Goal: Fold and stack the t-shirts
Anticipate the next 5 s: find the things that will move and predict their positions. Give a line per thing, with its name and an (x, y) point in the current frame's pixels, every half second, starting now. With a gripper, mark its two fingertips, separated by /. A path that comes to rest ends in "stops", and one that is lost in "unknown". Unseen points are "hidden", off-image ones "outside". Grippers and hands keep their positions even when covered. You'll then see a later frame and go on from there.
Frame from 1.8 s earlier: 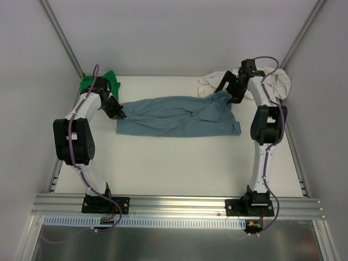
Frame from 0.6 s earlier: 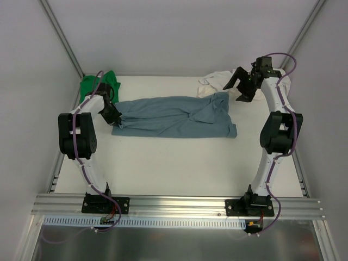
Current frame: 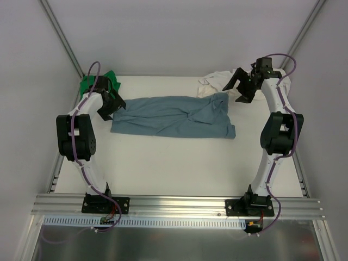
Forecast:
robot's left gripper: (112, 118)/(124, 109) (108, 111)/(121, 101) (123, 121)/(135, 113) (123, 122)/(135, 115) (122, 119)/(135, 112) (120, 118)/(132, 112) (119, 120)/(132, 113) (116, 121)/(128, 115) (117, 119)/(122, 117) (116, 118)/(117, 118) (110, 120)/(111, 120)
robot's right gripper: (224, 90)/(236, 100) (224, 92)/(236, 103) (224, 94)/(237, 104) (225, 94)/(238, 104) (225, 95)/(238, 105) (224, 96)/(237, 106) (223, 97)/(236, 106) (223, 98)/(236, 107) (222, 97)/(235, 107) stops

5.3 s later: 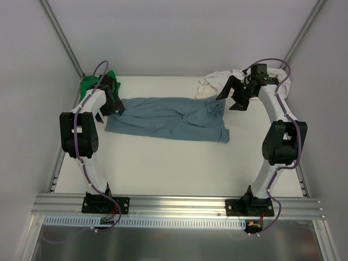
robot's left gripper: (103, 122)/(119, 115) (110, 113)/(126, 104) (115, 111)/(132, 103) (114, 111)/(132, 102) (115, 110)/(132, 102) (114, 108)/(132, 100) (114, 109)/(132, 101) (114, 109)/(132, 101) (116, 113)/(133, 105) (120, 111)/(137, 105) (120, 113)/(137, 109)
robot's right gripper: (217, 99)/(230, 108) (209, 105)/(220, 112) (208, 103)/(215, 109) (213, 104)/(221, 111) (215, 104)/(222, 110) (213, 104)/(219, 109) (216, 107)/(216, 107) (209, 90)/(219, 100) (203, 105)/(215, 114) (192, 120)/(209, 115) (198, 118)/(213, 109)

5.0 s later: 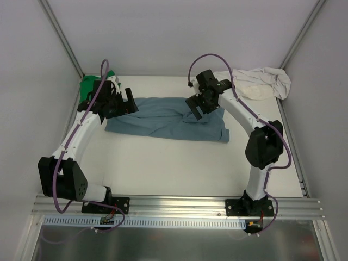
robot's left gripper: (120, 113)/(137, 109) (119, 116)/(137, 111) (119, 115)/(137, 111) (119, 117)/(137, 112) (119, 117)/(137, 113) (119, 118)/(136, 114) stops
robot's right gripper: (198, 118)/(213, 109) (192, 127)/(205, 119) (197, 122)/(211, 115) (201, 121)/(202, 121) (201, 114)/(201, 114) (191, 110)/(200, 107) (182, 96)/(195, 94) (197, 107)/(212, 104) (194, 108)/(207, 106) (192, 113)/(200, 112) (194, 110)/(205, 108)

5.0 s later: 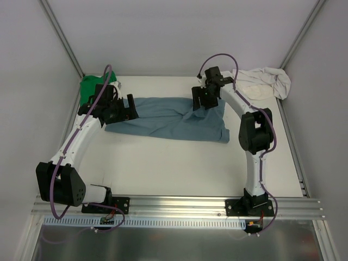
robot's left gripper: (120, 120)/(138, 116) (120, 118)/(138, 115) (119, 118)/(138, 115) (119, 118)/(138, 115) (119, 119)/(137, 116) (119, 119)/(137, 116) (117, 122)/(136, 119) (126, 121)/(143, 118) (135, 113)/(151, 109) (136, 110)/(152, 108) (132, 109)/(148, 107)
robot's right gripper: (194, 110)/(205, 109) (198, 109)/(201, 109) (191, 110)/(204, 109) (191, 110)/(206, 109) (197, 109)/(197, 109) (188, 101)/(196, 101) (179, 96)/(192, 97) (210, 86)/(225, 88) (195, 133)/(210, 133) stops

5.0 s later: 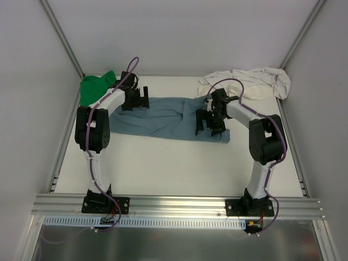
blue-grey t-shirt: (170, 118) (170, 118) (170, 118) (169, 118) (169, 119) (168, 121) (166, 124) (162, 130) (159, 133) stops
robot's left gripper: (132, 109)/(148, 107) (124, 114)/(141, 113) (122, 114)/(139, 113) (122, 114)/(139, 113) (122, 115)/(139, 114) (123, 121)/(140, 120) (123, 143)/(140, 141) (130, 157)/(148, 153) (138, 126)/(156, 122) (157, 110)/(171, 109) (152, 116)/(168, 115)
robot's right gripper: (196, 134)/(211, 135) (196, 134)/(211, 134) (201, 130)/(217, 130) (202, 127)/(218, 126) (204, 131)/(220, 130) (203, 123)/(220, 122) (200, 112)/(216, 114) (190, 102)/(204, 105) (190, 101)/(203, 105) (181, 132)/(196, 131) (169, 150)/(183, 145)

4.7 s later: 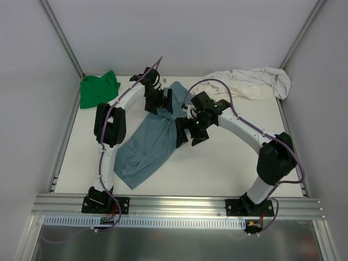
robot's left gripper: (157, 114)/(172, 113) (142, 119)/(159, 119) (121, 158)/(141, 156) (117, 164)/(137, 164) (131, 144)/(150, 143) (126, 159)/(146, 159) (127, 166)/(146, 170) (121, 160)/(138, 169) (117, 157)/(134, 166) (116, 157)/(133, 166) (118, 159)/(135, 168)
robot's right gripper: (177, 147)/(192, 145) (175, 135)/(191, 131) (185, 114)/(200, 115) (185, 115)/(199, 117) (186, 111)/(200, 114) (187, 110)/(201, 113) (187, 110)/(201, 113) (190, 107)/(203, 112) (190, 106)/(204, 111) (190, 106)/(203, 111) (190, 101)/(204, 106)

